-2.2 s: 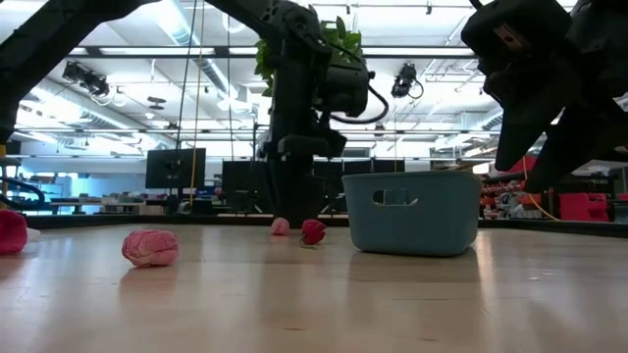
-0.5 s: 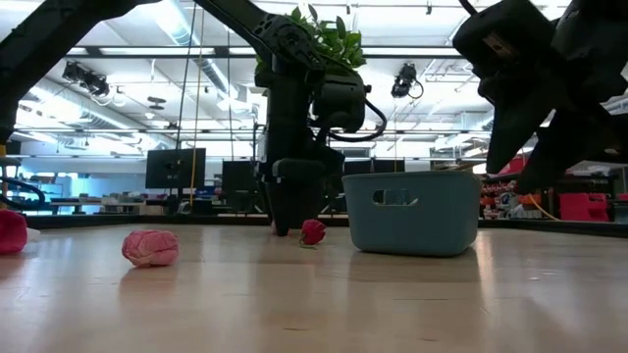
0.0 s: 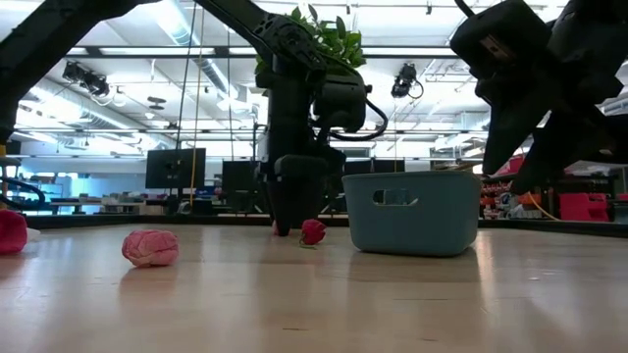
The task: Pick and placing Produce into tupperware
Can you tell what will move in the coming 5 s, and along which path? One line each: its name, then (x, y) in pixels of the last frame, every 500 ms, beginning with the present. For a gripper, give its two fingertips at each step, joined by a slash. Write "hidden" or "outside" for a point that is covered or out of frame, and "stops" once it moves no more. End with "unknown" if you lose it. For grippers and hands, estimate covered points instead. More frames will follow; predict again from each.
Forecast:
small pink flower bud: (281, 227) (354, 156) (414, 133) (416, 205) stops
large pink flower bud: (150, 247) (150, 247) (150, 247) (150, 247) (150, 247) (150, 247) (150, 247) (150, 247) (112, 245) (107, 246) (125, 245)
robot's left gripper: (282, 236)/(285, 238) (355, 168)/(359, 163) (414, 135)/(420, 124) (385, 165)/(394, 154) (254, 165)/(254, 160) (264, 128)/(267, 125) (238, 81)/(244, 77) (202, 55)/(211, 52) (196, 57)/(205, 55) (191, 58)/(200, 56) (191, 58)/(200, 56)
robot's right gripper: (487, 173)/(514, 193) (487, 173)/(513, 193) (492, 176)/(518, 195) (497, 177)/(523, 196) outside/(594, 62) outside/(322, 29) (248, 107)/(256, 131) (198, 179)/(200, 196) (104, 206)/(124, 210) (76, 254)/(100, 251) (112, 273)/(134, 264)

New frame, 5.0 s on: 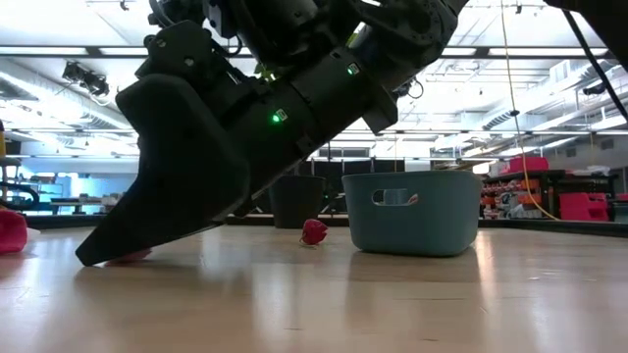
large pink flower bud: (125, 245) (132, 242) (261, 156) hidden hidden hidden hidden hidden hidden hidden hidden
robot's left gripper: (191, 58)/(200, 56) (191, 58)/(200, 56) (191, 58)/(200, 56) (191, 58)/(200, 56) (191, 58)/(200, 56) (189, 59)/(200, 56) (209, 89)/(219, 84) (199, 136)/(208, 128) (197, 187)/(205, 175) (277, 151)/(284, 129) (275, 232)/(286, 219)
robot's right gripper: (112, 273)/(134, 264) (119, 264)/(137, 261) (232, 162)/(241, 168) (385, 164)/(392, 169) (386, 177)/(394, 183) (385, 169)/(398, 181) (393, 115)/(404, 132) (380, 83)/(392, 98) (380, 82)/(394, 98) (380, 80)/(395, 97) (375, 77)/(390, 94)

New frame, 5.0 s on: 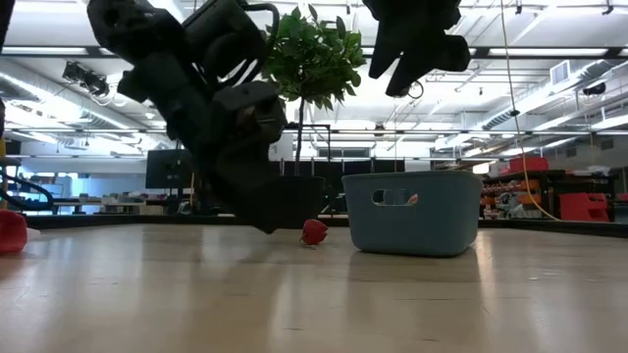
red rose bud: (313, 232) (313, 232) (312, 232) (310, 232) (319, 209) (343, 152) (386, 131) (399, 201) stops
robot's left gripper: (275, 232)/(286, 219) (300, 214)/(312, 199) (305, 228)/(319, 215) (304, 248)/(319, 243) (305, 248)/(311, 247) (332, 151)/(335, 145) (417, 118)/(420, 111) (403, 177)/(417, 160) (350, 39)/(357, 5) outside outside
robot's right gripper: (375, 77)/(390, 94) (370, 74)/(385, 92) (368, 73)/(384, 91) (368, 73)/(384, 91) (368, 73)/(384, 91) (408, 90)/(423, 104) (466, 102)/(482, 111) (480, 92)/(495, 104) (511, 85)/(515, 98) outside outside

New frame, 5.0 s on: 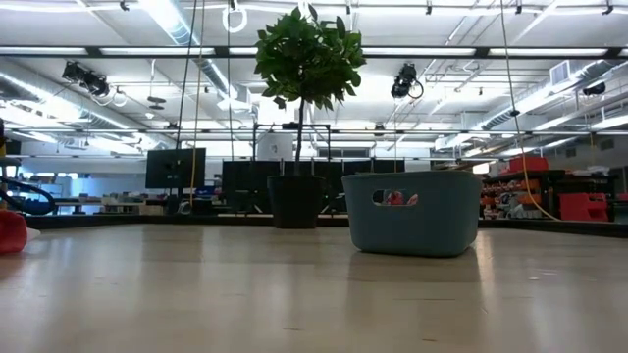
robot's right gripper: outside outside outside/(494, 14) (487, 7)/(478, 33) (479, 23)/(472, 47) (473, 36)/(468, 58) (489, 7)/(476, 33) outside/(479, 23) outside/(479, 18) outside/(484, 11) outside/(504, 3)

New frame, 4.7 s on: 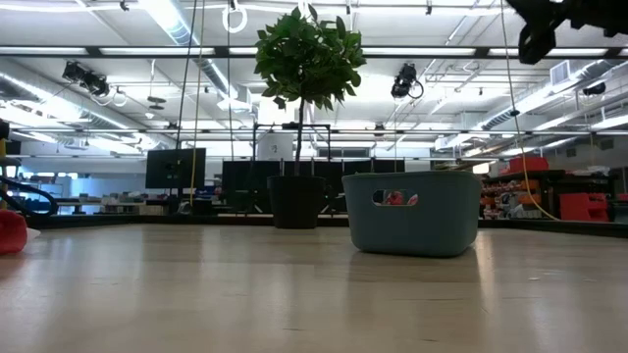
robot's left gripper: outside outside outside outside outside outside outside (133, 4)/outside (136, 28)/(109, 9) stops
robot's right gripper: outside outside/(501, 17) (517, 17)/(496, 40) (515, 27)/(494, 48) stops

